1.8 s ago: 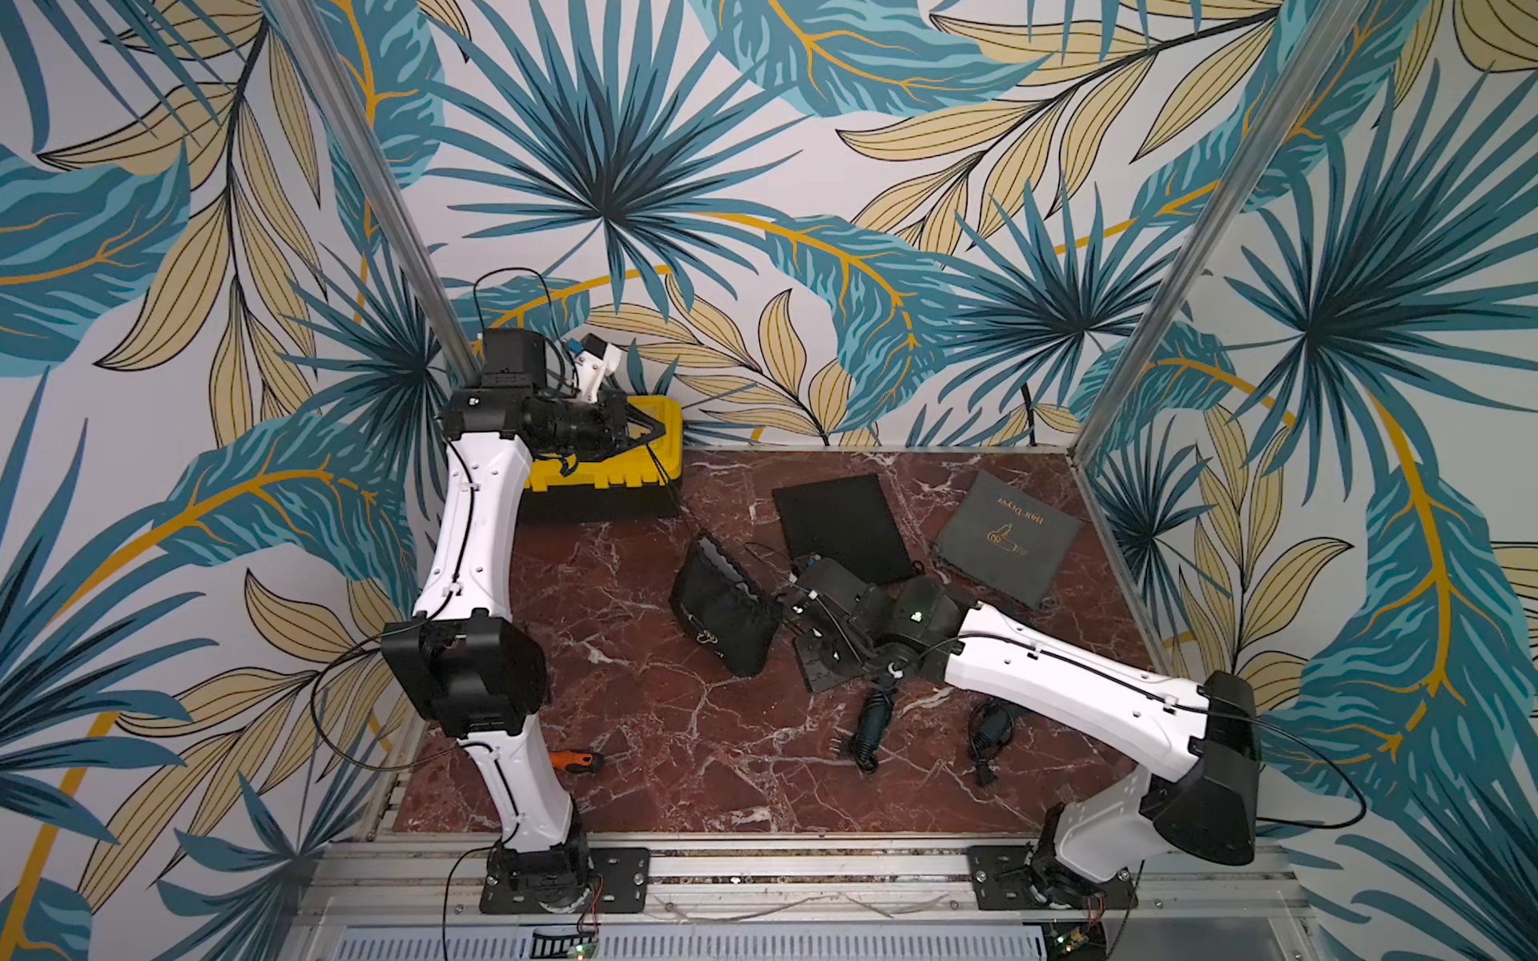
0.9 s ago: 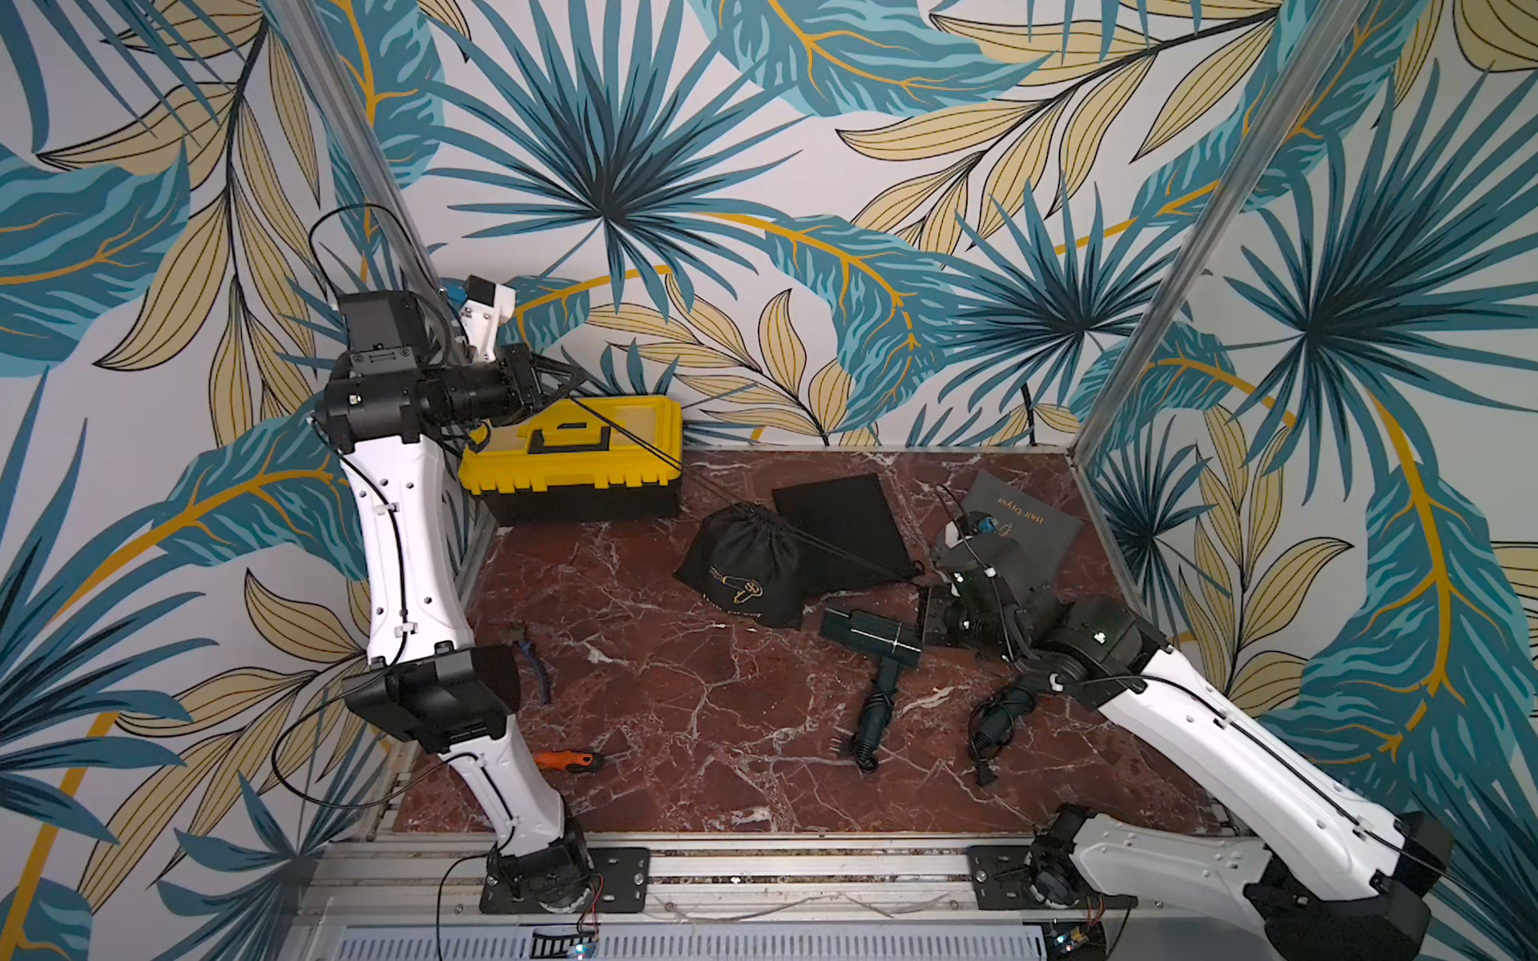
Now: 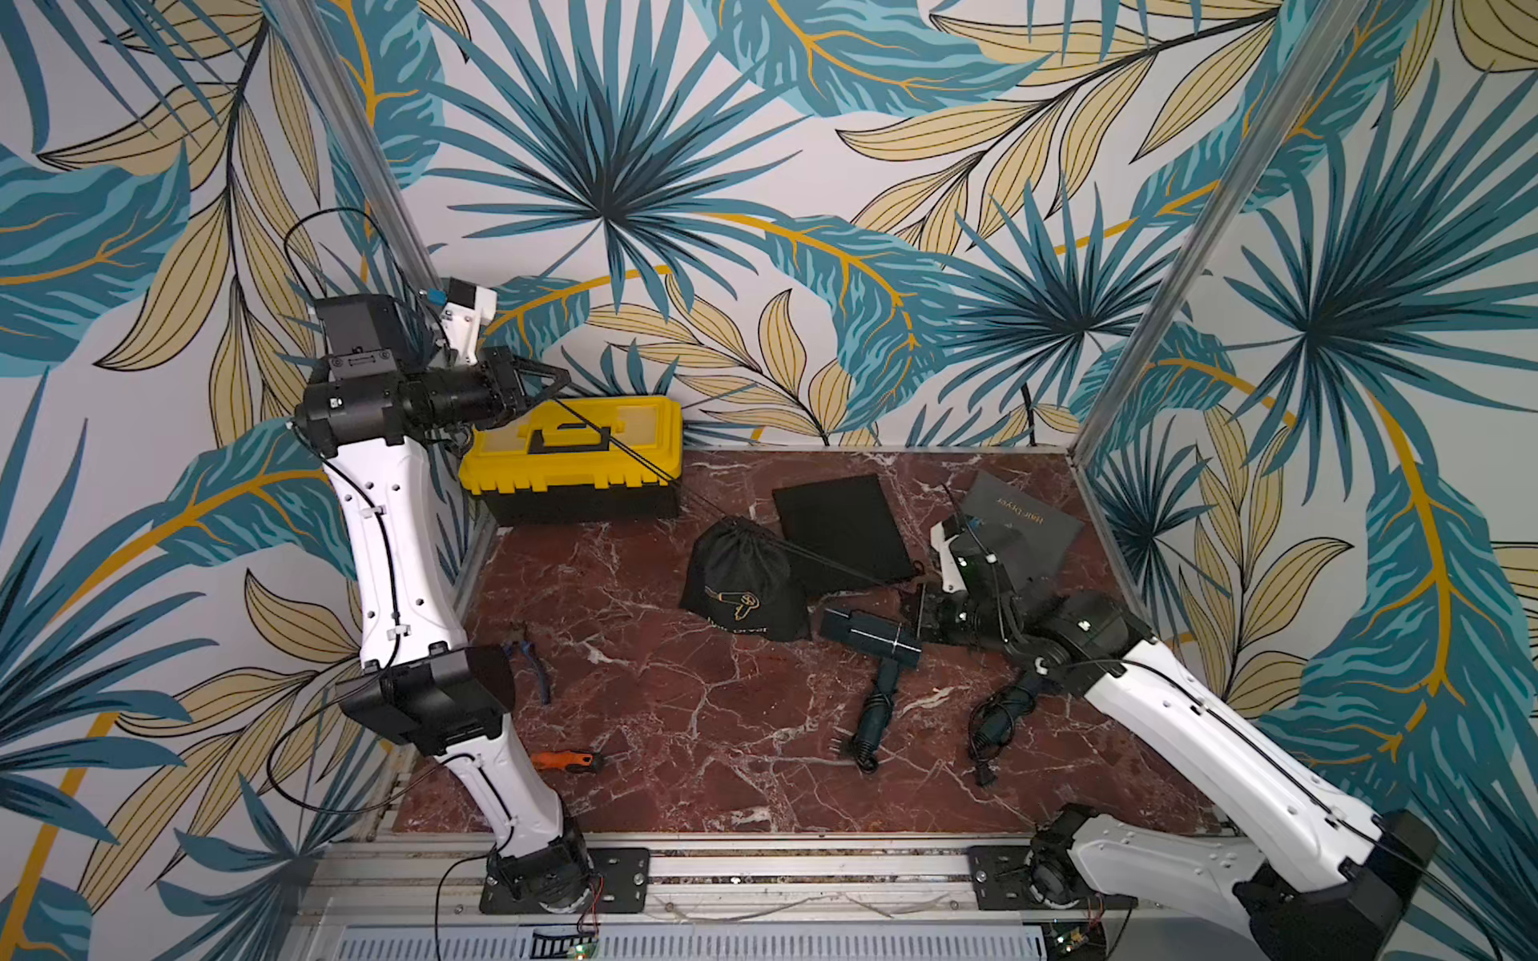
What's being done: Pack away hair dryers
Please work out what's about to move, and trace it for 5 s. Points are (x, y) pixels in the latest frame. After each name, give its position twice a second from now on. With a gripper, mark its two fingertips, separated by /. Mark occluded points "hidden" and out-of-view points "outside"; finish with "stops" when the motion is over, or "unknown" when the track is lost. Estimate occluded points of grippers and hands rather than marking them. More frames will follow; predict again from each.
black drawstring pouch: (745, 579) (674, 557) (674, 594) (670, 634) stops
dark teal hair dryer: (872, 668) (872, 668) (872, 668) (872, 668) (872, 668) (872, 668) (872, 668) (872, 668) (872, 668) (869, 671) (863, 624)
robot's left gripper: (565, 377)/(566, 376) (583, 357)/(584, 356) (633, 440)/(633, 440) (683, 535)/(684, 535) (662, 556)/(678, 563) (640, 532)/(685, 551) (656, 535)/(701, 559) (705, 518)/(748, 538) (712, 491)/(760, 514) (718, 498)/(764, 520) (743, 484)/(778, 514)
robot's right gripper: (904, 607)/(905, 607) (810, 580)/(810, 580) (748, 623)/(748, 623) (739, 658)/(739, 658) (713, 674)/(719, 673) (687, 653)/(715, 648) (764, 669)/(805, 658) (875, 703)/(918, 711) (859, 696)/(897, 709) (865, 702)/(885, 708) (866, 667)/(888, 664)

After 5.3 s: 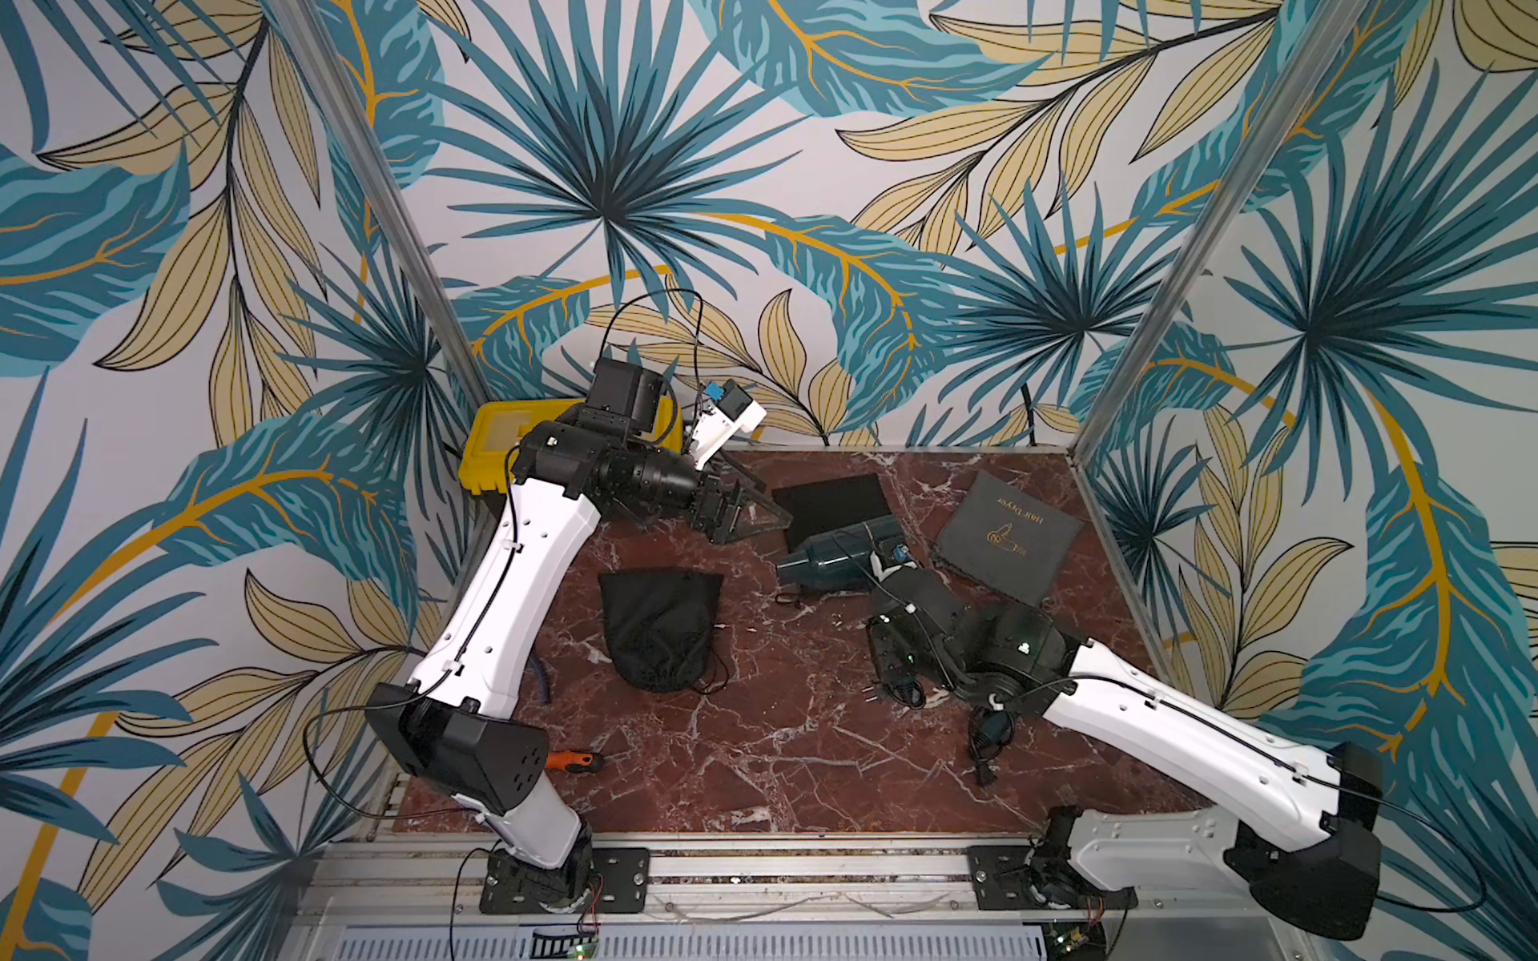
dark teal hair dryer: (860, 591) (824, 567) (822, 562) (815, 560) (806, 569) stops
robot's left gripper: (767, 491)/(789, 521) (787, 502)/(795, 527) (784, 528)/(790, 556) (788, 555)/(794, 585) (788, 552)/(793, 578) (781, 561)/(787, 590) (783, 565)/(787, 589) (779, 565)/(785, 588) stops
robot's right gripper: (873, 630)/(896, 622) (849, 609)/(872, 594) (856, 597)/(879, 581) (847, 599)/(871, 580) (840, 604)/(862, 584) (841, 601)/(864, 581) (841, 601)/(864, 582) (863, 613)/(918, 575) (885, 629)/(929, 602) (874, 637)/(893, 621) (860, 644)/(875, 629)

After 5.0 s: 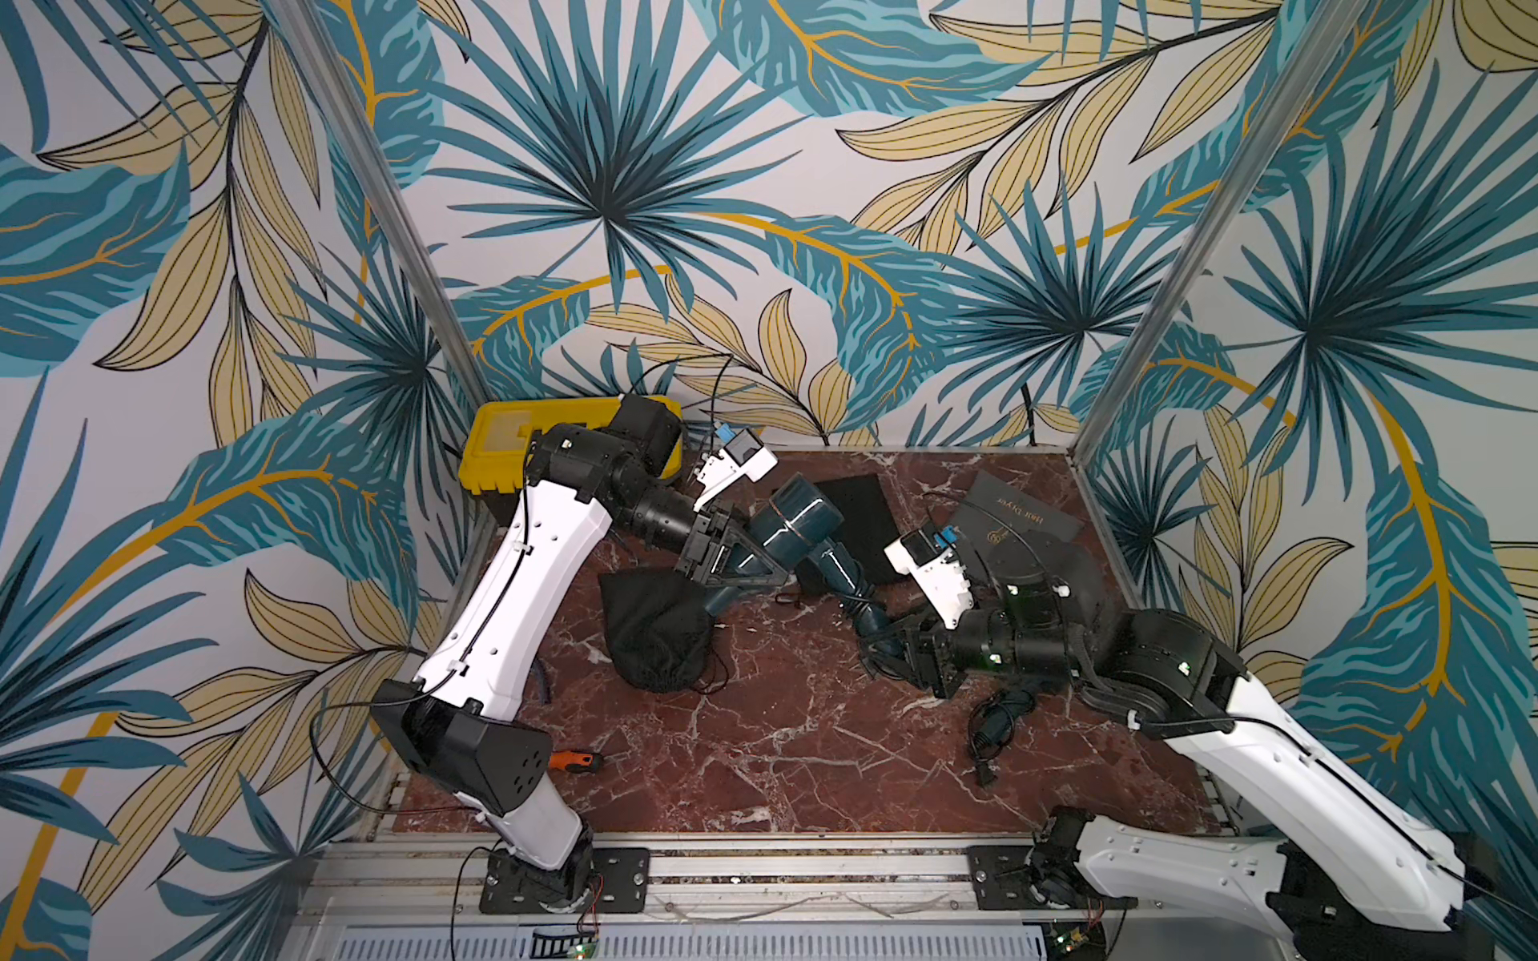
dark teal hair dryer: (803, 565) (791, 543) (776, 519) (784, 523) (784, 526) (782, 510) (781, 502) (781, 502) (783, 504) (787, 508) (826, 524)
robot's left gripper: (787, 561)/(787, 576) (786, 543)/(784, 559) (788, 531)/(784, 545) (798, 530)/(791, 545) (796, 542)/(793, 553) (788, 512)/(788, 518) (790, 510)/(787, 514) (792, 511)/(787, 511) (796, 517)/(790, 517) (798, 513)/(790, 516) (786, 501)/(782, 507)
robot's right gripper: (860, 644)/(875, 629) (797, 618)/(808, 609) (763, 572)/(774, 566) (768, 569)/(780, 564) (800, 569)/(826, 556) (795, 592)/(816, 582) (774, 574)/(793, 565) (768, 563)/(782, 556) (763, 557)/(778, 551) (767, 552)/(779, 548) (806, 567)/(821, 564)

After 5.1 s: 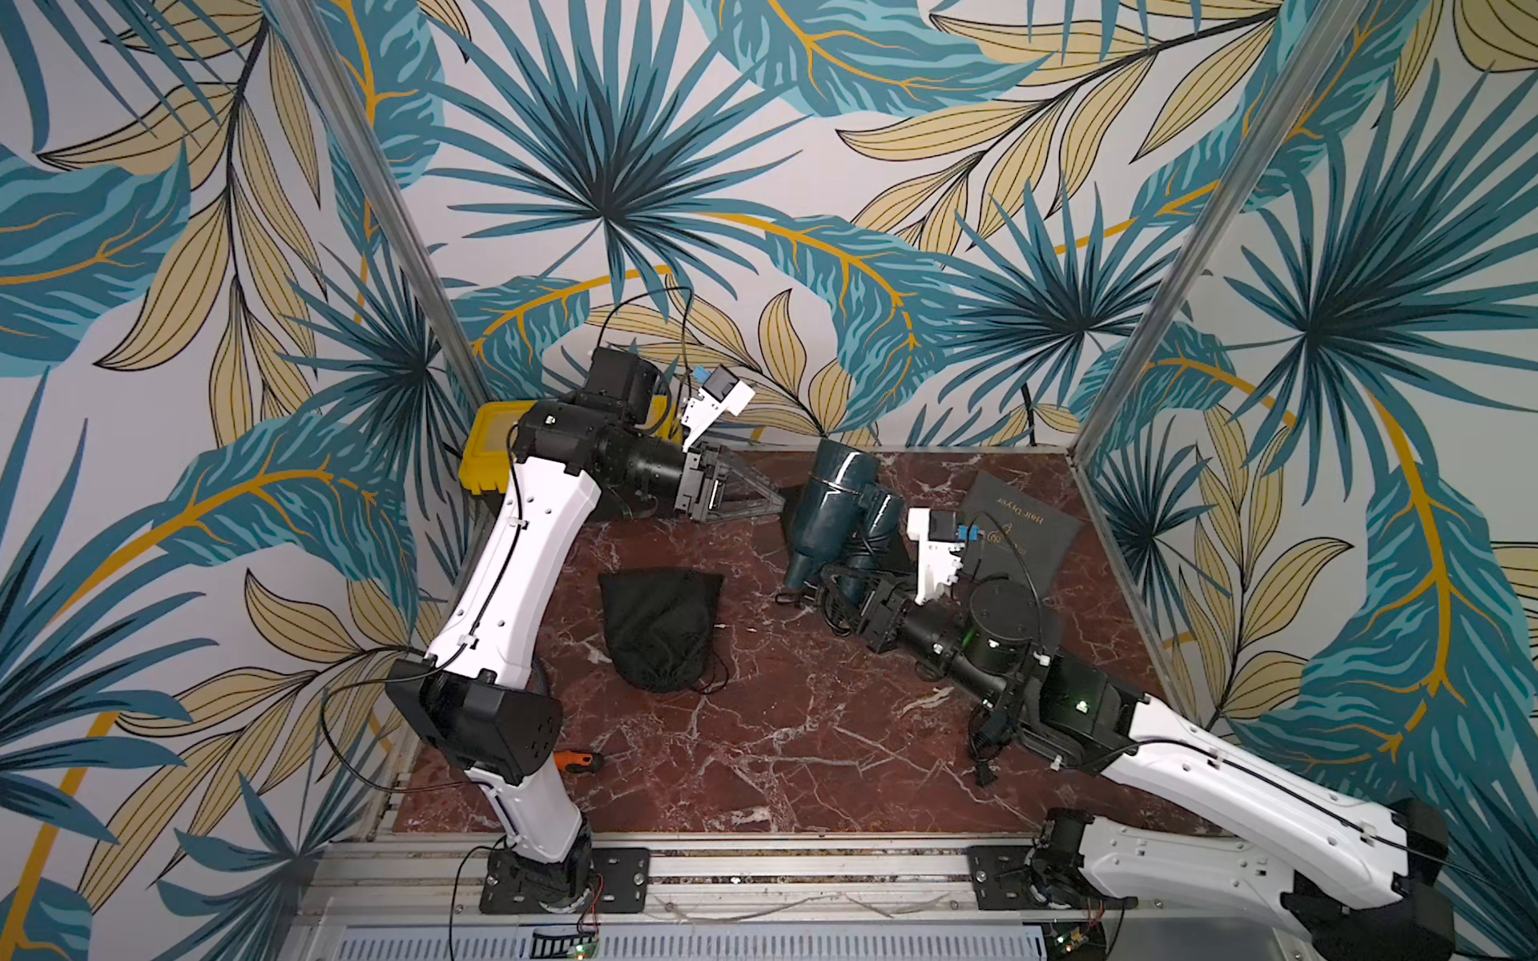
black drawstring pouch: (843, 533) (843, 533) (843, 533) (843, 533) (843, 533) (843, 533) (837, 547) (826, 589) (815, 608) stops
dark teal hair dryer: (839, 529) (1004, 567) (1026, 572) (1029, 576) (1030, 579) (1027, 579) (1020, 579) (996, 576) stops
robot's left gripper: (778, 491)/(782, 503) (790, 530)/(824, 567) (824, 569)/(844, 602) (822, 563)/(834, 590) (819, 572)/(832, 603) (824, 583)/(827, 591) (814, 602)/(814, 602) (797, 640)/(797, 640) (789, 662)/(795, 677) (795, 666)/(802, 685) (800, 667)/(800, 667)
robot's right gripper: (828, 570)/(844, 568) (978, 599)/(999, 606) (1001, 602)/(1023, 610) (1015, 608)/(1035, 616) (1006, 609)/(1027, 616) (1003, 608)/(1025, 615) (1000, 607)/(1022, 614) (974, 606)/(997, 611) stops

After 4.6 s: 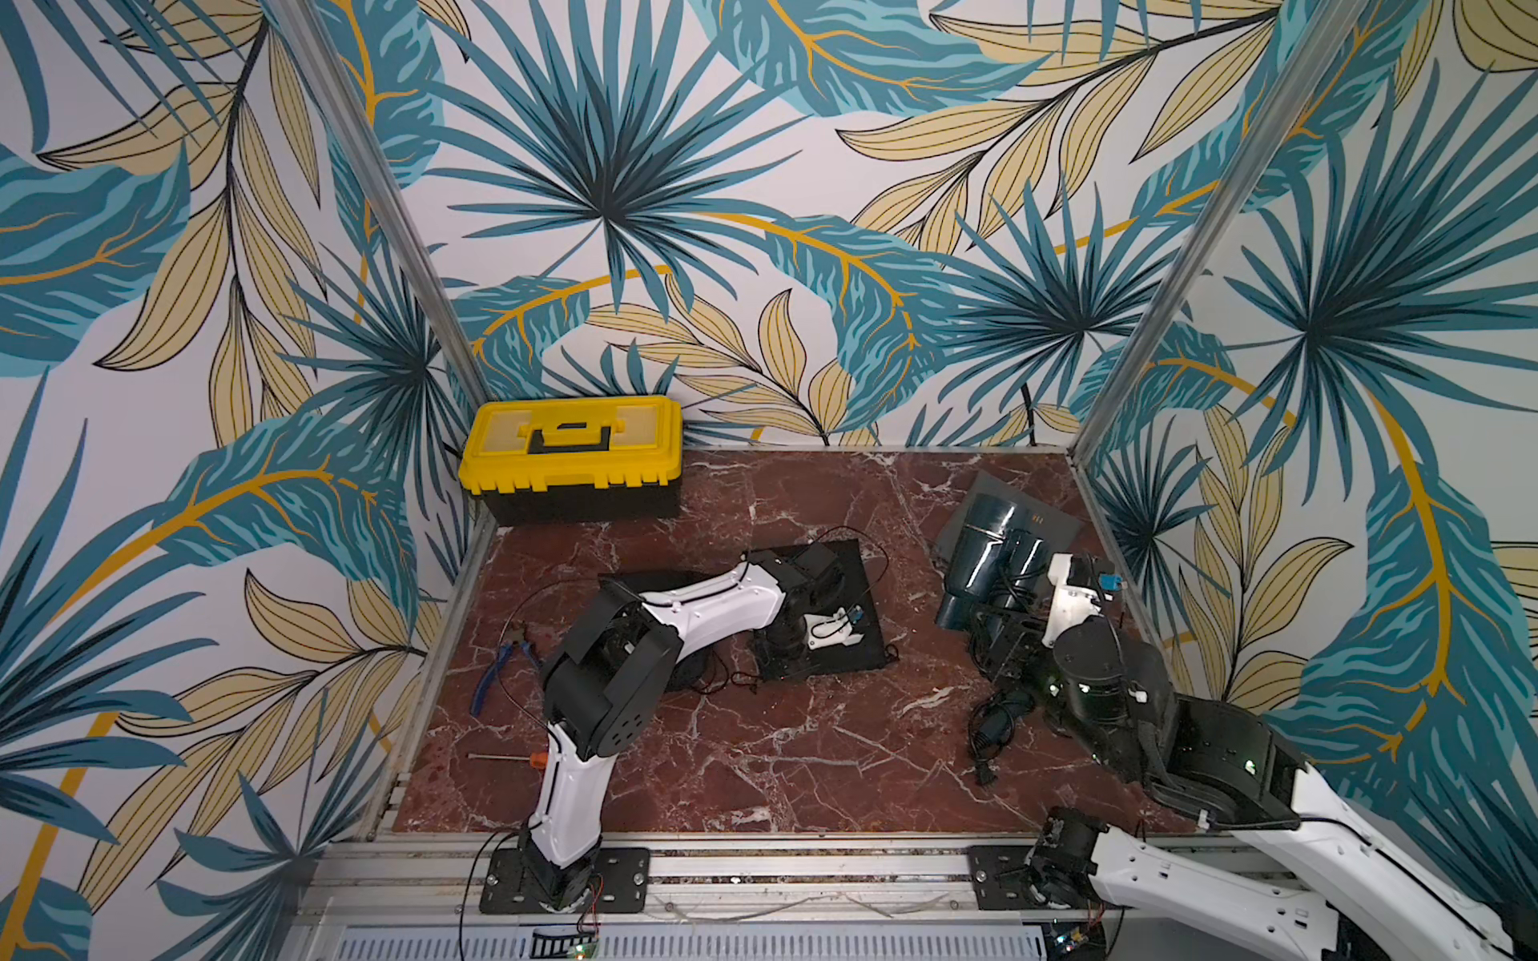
black drawstring pouch: (815, 608) (815, 608) (825, 603) (834, 601) (842, 605) (846, 613) (846, 613) (849, 616) (862, 616) (877, 610) (880, 601)
dark teal hair dryer: (995, 574) (995, 574) (936, 622) (888, 663) (863, 676) (852, 671) (845, 673) (844, 672) (854, 661) (868, 644) (872, 628)
robot's left gripper: (797, 664)/(803, 681) (800, 666)/(800, 666) (819, 618)/(819, 618) (832, 586)/(832, 586) (839, 587)/(839, 587) (850, 585)/(850, 585) (848, 585)/(848, 585) (853, 592)/(853, 592) (859, 607)/(859, 607) (861, 624)/(861, 624) (872, 637)/(872, 637)
robot's right gripper: (975, 608)/(998, 613) (977, 608)/(999, 613) (960, 630)/(981, 634) (886, 709)/(904, 713) (861, 705)/(877, 712) (842, 690)/(855, 698) (846, 698)/(861, 705) (837, 703)/(854, 708) (852, 677)/(869, 684) (868, 655)/(884, 665) (874, 631)/(889, 643)

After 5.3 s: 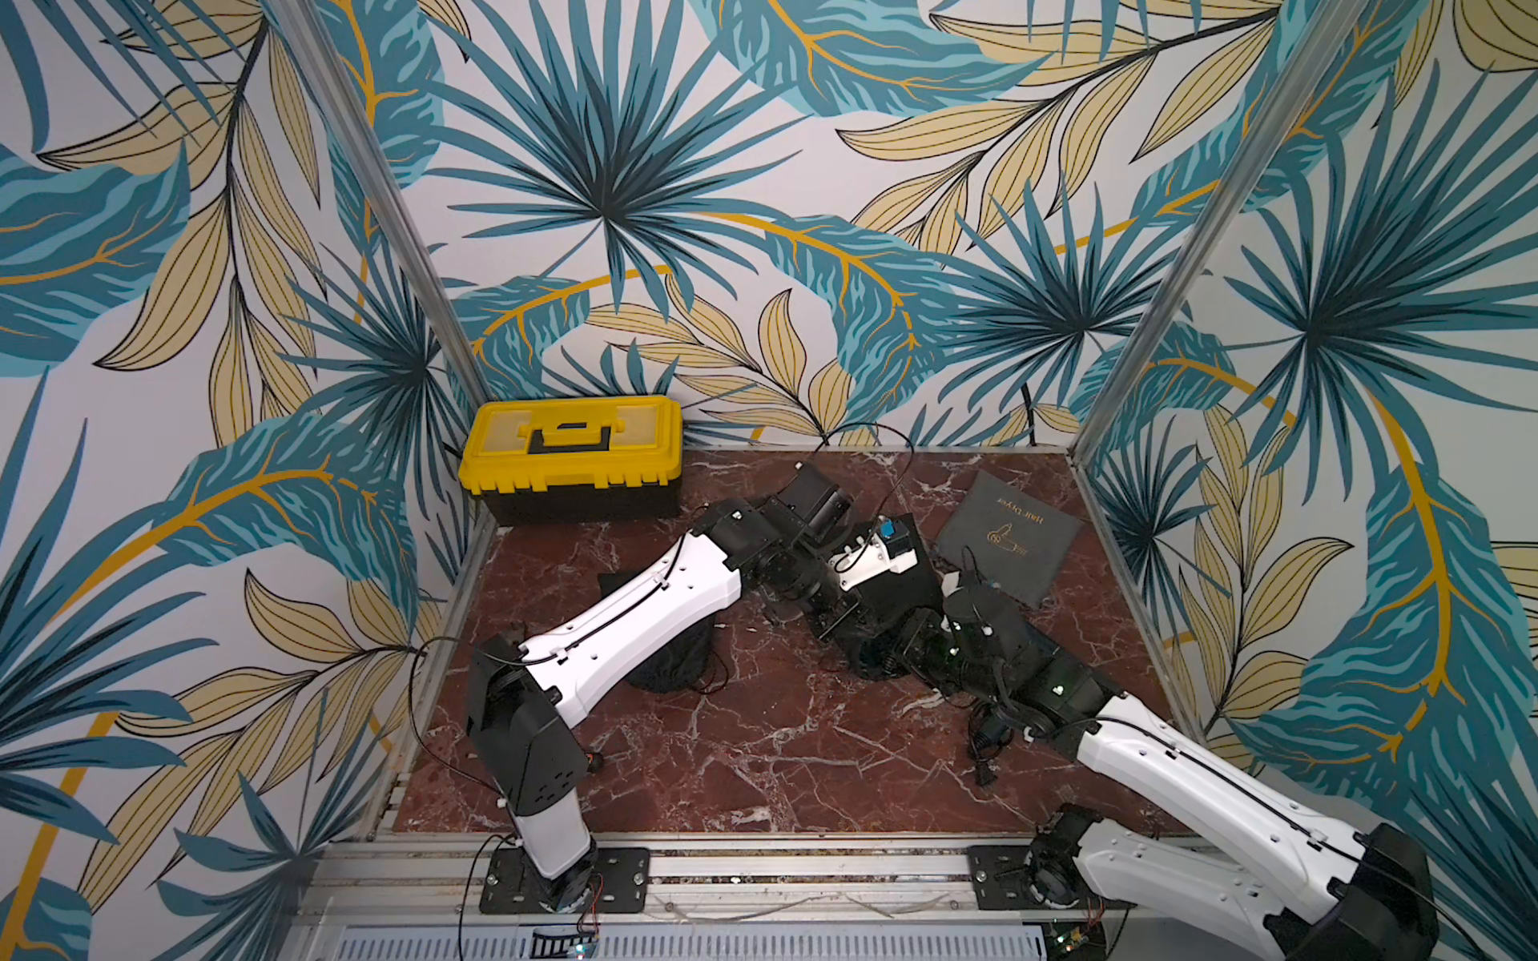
black drawstring pouch: (880, 596) (887, 579) (872, 675) (843, 637) (834, 639) (834, 639) (831, 639) (831, 639) (828, 635) (814, 617) (811, 616)
dark teal hair dryer: (875, 620) (884, 601) (872, 668) (843, 639) (834, 641) (834, 641) (831, 641) (831, 641) (829, 639) (816, 626) (813, 623)
robot's left gripper: (875, 632)/(875, 632) (881, 610)/(881, 610) (886, 620)/(886, 620) (851, 590)/(851, 590) (838, 593)/(838, 593) (833, 594)/(833, 594) (832, 595)/(832, 595) (831, 593)/(831, 593) (829, 594)/(829, 594) (802, 570)/(817, 585) (787, 562)/(812, 584)
robot's right gripper: (879, 626)/(893, 638) (877, 610)/(891, 622) (877, 600)/(895, 615) (904, 593)/(925, 606) (914, 639)/(940, 654) (912, 622)/(930, 642) (896, 612)/(909, 632) (897, 625)/(905, 638) (906, 626)/(906, 626) (894, 605)/(894, 605) (889, 589)/(889, 589)

